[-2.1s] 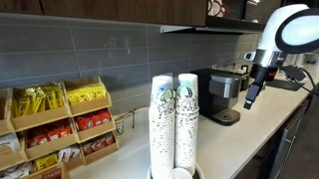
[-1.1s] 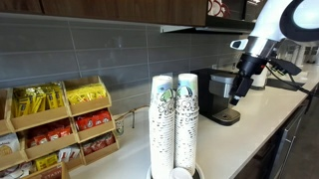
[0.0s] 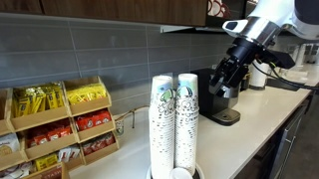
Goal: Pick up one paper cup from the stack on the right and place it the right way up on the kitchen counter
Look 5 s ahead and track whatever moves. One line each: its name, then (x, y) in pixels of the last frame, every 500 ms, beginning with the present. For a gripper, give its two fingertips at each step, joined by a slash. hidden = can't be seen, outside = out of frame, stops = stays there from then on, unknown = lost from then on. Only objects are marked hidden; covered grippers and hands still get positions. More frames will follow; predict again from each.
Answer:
patterned paper cup: (187, 93) (187, 93) (187, 93) (187, 93) (187, 93) (187, 93) (186, 93) (186, 92) (186, 91) (185, 89) (186, 78)
gripper: (212, 86)/(217, 96) (203, 81)/(206, 89) (196, 82)/(199, 88) (193, 80)/(194, 86) (190, 79)/(191, 85) (187, 79)/(187, 84) (187, 77)/(187, 82) (186, 78)/(186, 82) (187, 74)/(188, 78) (187, 74)/(187, 78) (188, 69)/(188, 72)

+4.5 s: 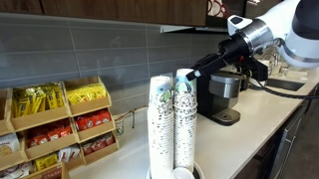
patterned paper cup: (185, 89) (186, 78) (187, 66) (190, 48) (195, 43) (198, 46) (208, 58) (227, 82) (234, 101) (235, 105) (235, 112)
gripper: (187, 74)/(187, 78) (188, 68)/(189, 71) (191, 51)/(192, 54) (195, 31)/(196, 33) (199, 27)/(200, 29) (200, 31)/(201, 34) (208, 39)/(208, 45) (221, 68)/(224, 77) (226, 93)/(230, 103) (226, 91)/(230, 101) (226, 102)/(231, 112)

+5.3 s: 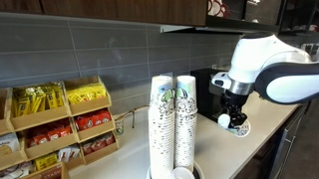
patterned paper cup: (234, 125) (229, 136) (227, 143) (227, 147) stops
gripper: (224, 116)/(230, 126) (218, 129)/(226, 140) (216, 139)/(225, 149) (215, 142)/(224, 152) (214, 143)/(226, 156) (214, 141)/(227, 155) (217, 127)/(226, 141) (237, 123)/(243, 135) (242, 129)/(243, 136) (242, 133)/(243, 138) (239, 137)/(241, 142)

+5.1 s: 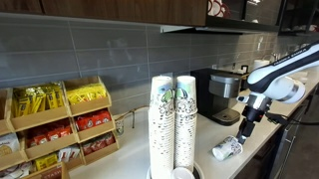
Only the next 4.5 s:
patterned paper cup: (228, 148) (227, 147) (225, 146) (223, 140) (224, 140) (224, 142) (225, 144) stops
gripper: (239, 139)/(241, 144) (236, 145)/(238, 149) (231, 146)/(231, 146) (226, 139)/(226, 140) (225, 139)/(226, 140) (226, 142)/(226, 143) (224, 127)/(229, 136) (236, 106)/(238, 117) (238, 97)/(233, 105) unknown

